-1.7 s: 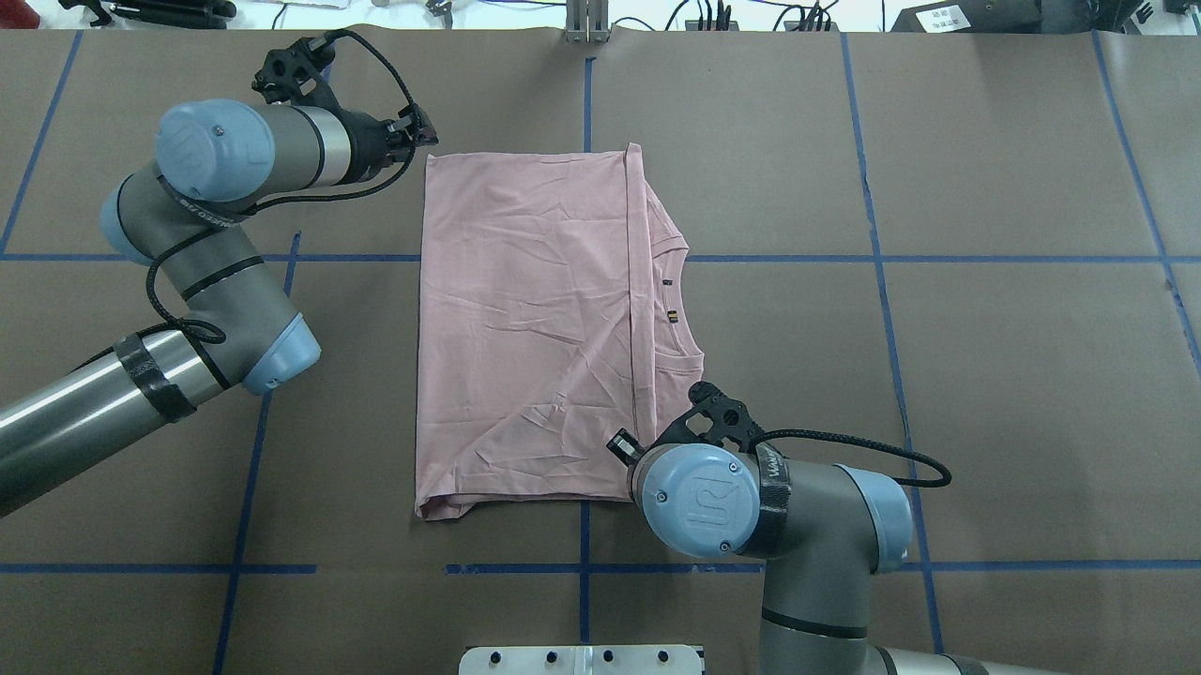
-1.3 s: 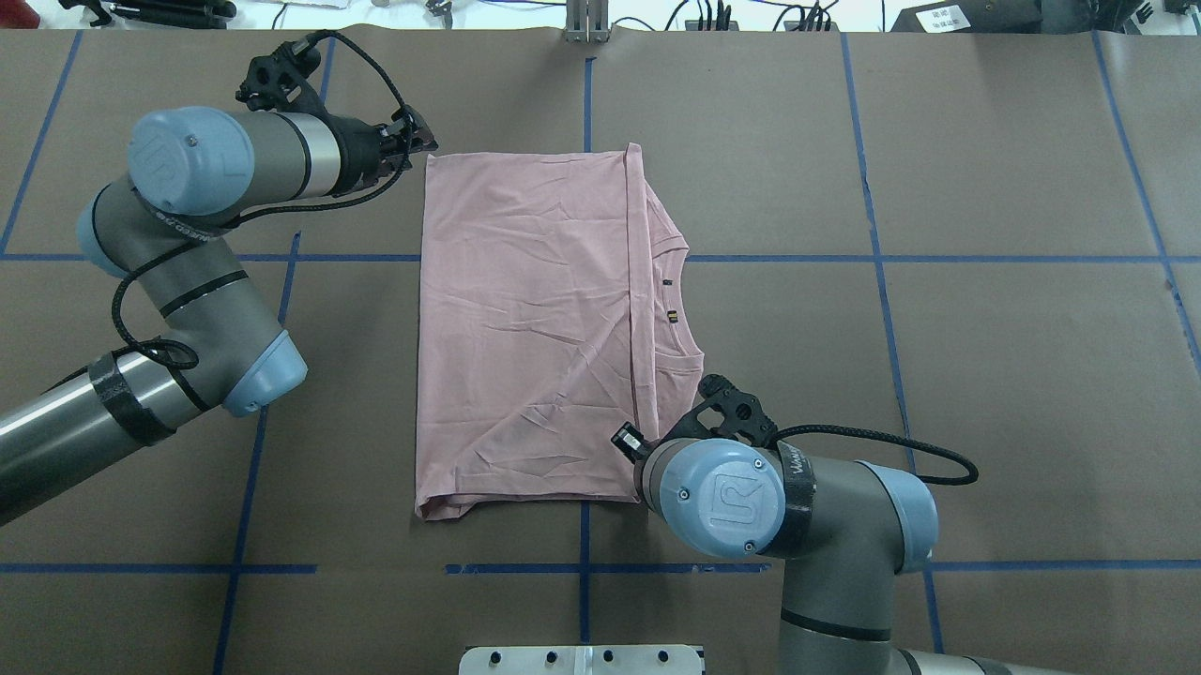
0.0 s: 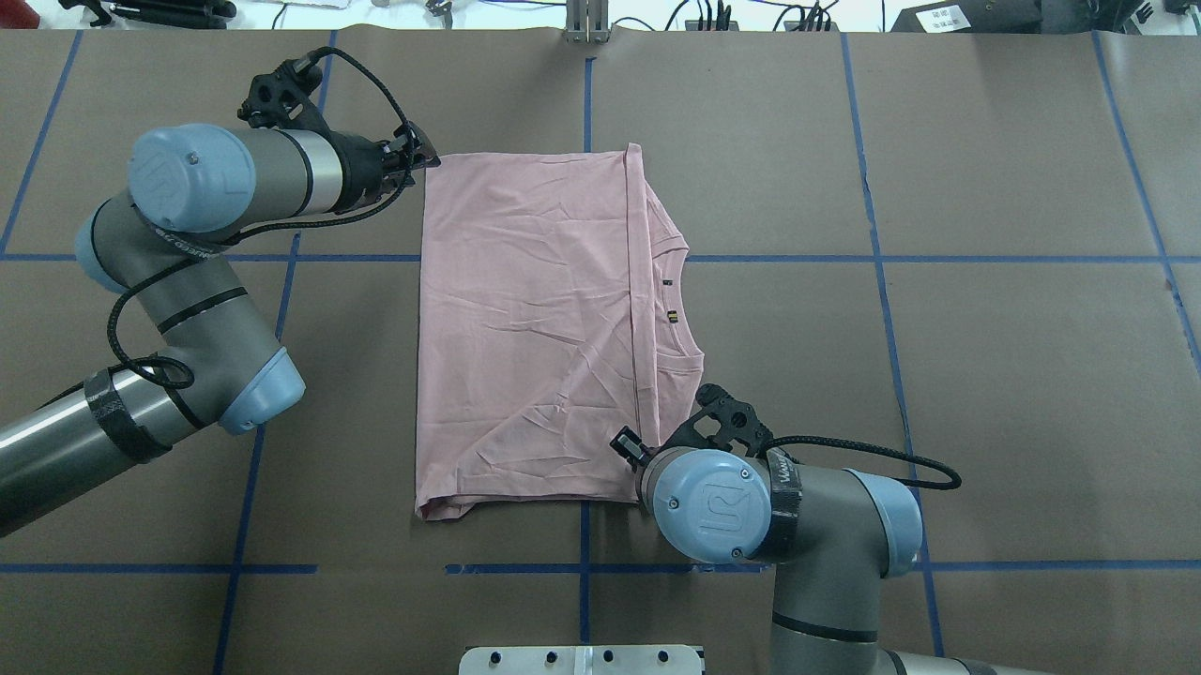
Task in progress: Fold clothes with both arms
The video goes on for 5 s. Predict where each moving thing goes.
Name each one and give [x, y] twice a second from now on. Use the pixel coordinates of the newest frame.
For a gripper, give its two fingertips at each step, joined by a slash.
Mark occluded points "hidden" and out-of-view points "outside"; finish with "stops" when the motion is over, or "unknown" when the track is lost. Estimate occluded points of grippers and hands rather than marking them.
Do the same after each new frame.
robot's left gripper: [413, 176]/[437, 158] [415, 180]/[439, 161] [416, 180]/[440, 161] [405, 185]/[429, 166] [404, 196]/[427, 176] [433, 300]/[460, 276] [419, 448]/[453, 420] [395, 492]/[433, 462] [396, 509]/[434, 481] [403, 525]/[438, 500] [420, 510]/[421, 510]
robot's right gripper: [639, 456]/[674, 487] [638, 457]/[671, 487] [639, 460]/[667, 486] [651, 472]/[652, 473] stops

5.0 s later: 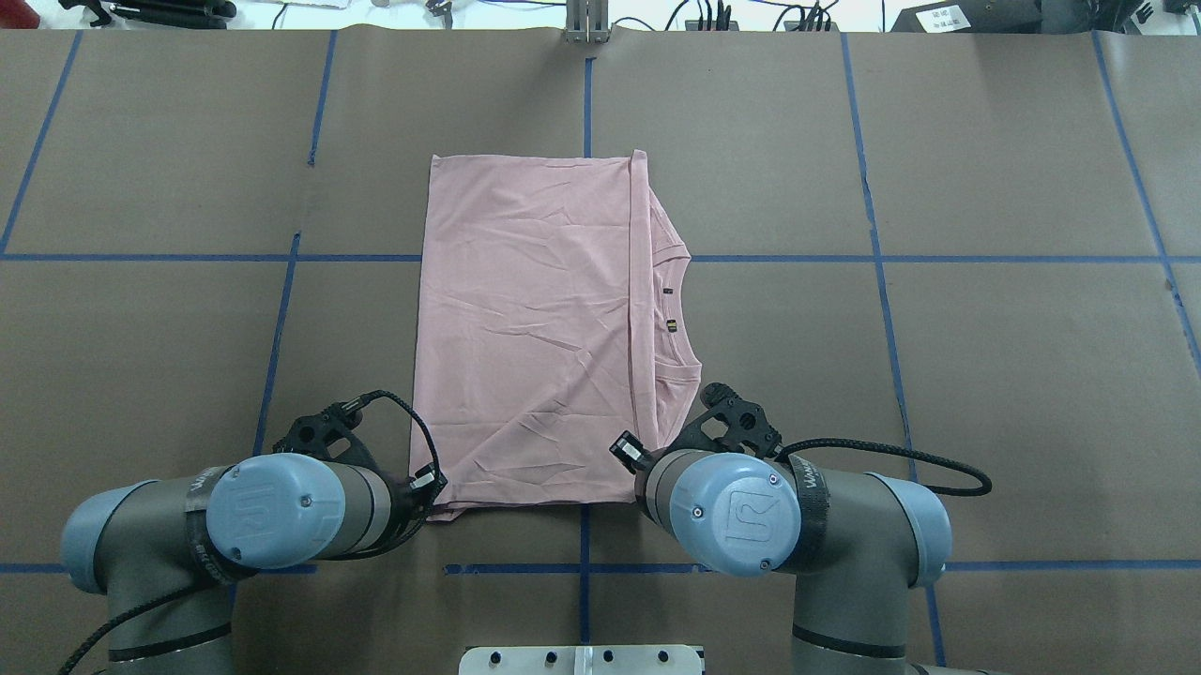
pink shirt: [548, 328] [560, 349] [573, 370] [583, 374] [587, 353] [586, 326] [585, 313] stops
robot's left gripper: [420, 509]/[421, 509] [411, 504]/[412, 503] [418, 493]/[420, 492] [436, 383]/[438, 382] [441, 324]/[442, 323] [464, 257]/[465, 257] [393, 170]/[424, 154] [306, 199]/[344, 189] [34, 166]/[77, 174] outside outside
robot's right gripper: [647, 473]/[648, 475] [666, 493]/[668, 494] [710, 499]/[711, 500] [679, 345]/[681, 347] [664, 255]/[666, 257] [658, 234]/[659, 235] [702, 181]/[732, 210] [785, 166]/[836, 205] [1045, 180]/[1109, 199] outside outside

